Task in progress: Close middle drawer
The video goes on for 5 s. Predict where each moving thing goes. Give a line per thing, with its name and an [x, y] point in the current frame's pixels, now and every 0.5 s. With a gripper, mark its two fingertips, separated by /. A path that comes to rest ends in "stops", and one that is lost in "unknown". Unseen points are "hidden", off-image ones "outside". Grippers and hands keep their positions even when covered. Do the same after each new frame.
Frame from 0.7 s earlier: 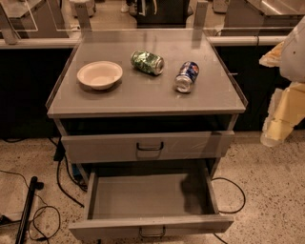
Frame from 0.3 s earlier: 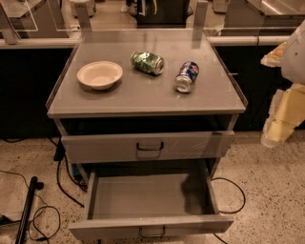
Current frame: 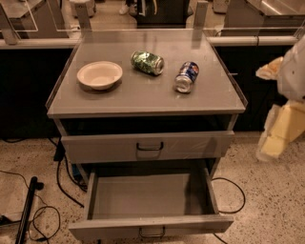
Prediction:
robot gripper: [256, 74]/[260, 157] [243, 118]/[247, 189] [228, 161]/[230, 202] [217, 195]/[218, 204] [218, 200]/[219, 204] [212, 218]/[213, 222] [212, 227]/[213, 232] [213, 230]/[215, 235] [213, 230]/[215, 235] [210, 230]/[211, 235] [200, 234]/[202, 239]

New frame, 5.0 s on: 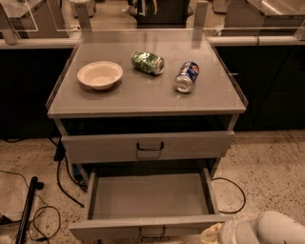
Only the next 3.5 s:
gray drawer with black handle: [151, 202] [151, 202] [151, 202] [151, 202] [150, 193] [150, 185] [149, 180] [149, 177]
robot gripper: [200, 234]/[202, 239] [192, 234]/[194, 239] [190, 234]/[191, 239] [189, 230]/[188, 241] [193, 210]/[189, 242] [178, 197]/[173, 222] [175, 185]/[169, 216] [178, 174]/[169, 217]

